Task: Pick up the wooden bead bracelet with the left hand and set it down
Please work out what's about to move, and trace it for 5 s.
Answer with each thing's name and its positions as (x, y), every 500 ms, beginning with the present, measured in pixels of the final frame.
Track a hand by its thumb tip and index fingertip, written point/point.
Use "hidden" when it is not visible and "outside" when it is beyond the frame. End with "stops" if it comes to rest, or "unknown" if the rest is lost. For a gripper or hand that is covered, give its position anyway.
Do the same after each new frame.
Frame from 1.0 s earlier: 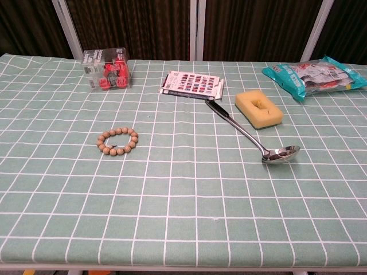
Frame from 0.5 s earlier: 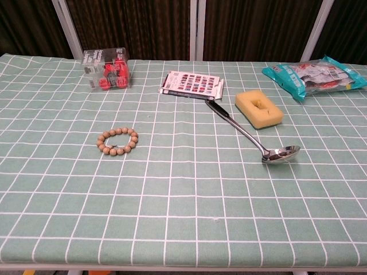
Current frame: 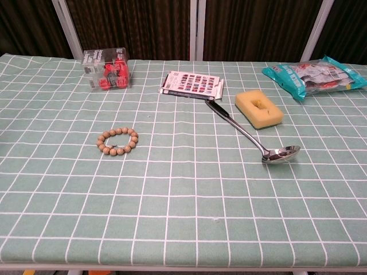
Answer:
wooden bead bracelet: (118, 142) (118, 142) (118, 142) (118, 142) (117, 141) (112, 140) (103, 126) (104, 112) (97, 104) (88, 105) (87, 106)
left robot hand: outside (68, 149)/(100, 121) (90, 155)/(119, 135) (97, 154)/(114, 140) (102, 153)/(113, 144) (104, 145)/(108, 140) (94, 122)/(103, 111) (87, 92)/(105, 98) (82, 79)/(97, 95) (82, 83)/(83, 96) (79, 77)/(78, 99)

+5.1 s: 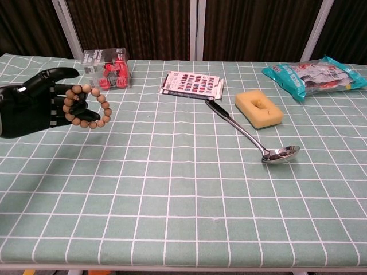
wooden bead bracelet: (87, 107) (86, 108) (90, 108) (97, 107) (99, 107) (99, 109) (99, 110) (99, 108) (102, 100) (99, 94) (100, 112)
left robot hand: (77, 74)/(77, 99) (83, 85)/(77, 100) (78, 85)/(80, 100) (89, 93)/(100, 100) (76, 77)/(100, 99) (87, 92)/(96, 101) (84, 99)/(96, 102) (80, 105)/(114, 98) (84, 89)/(112, 89) (80, 80)/(103, 83) (75, 92)/(91, 89)

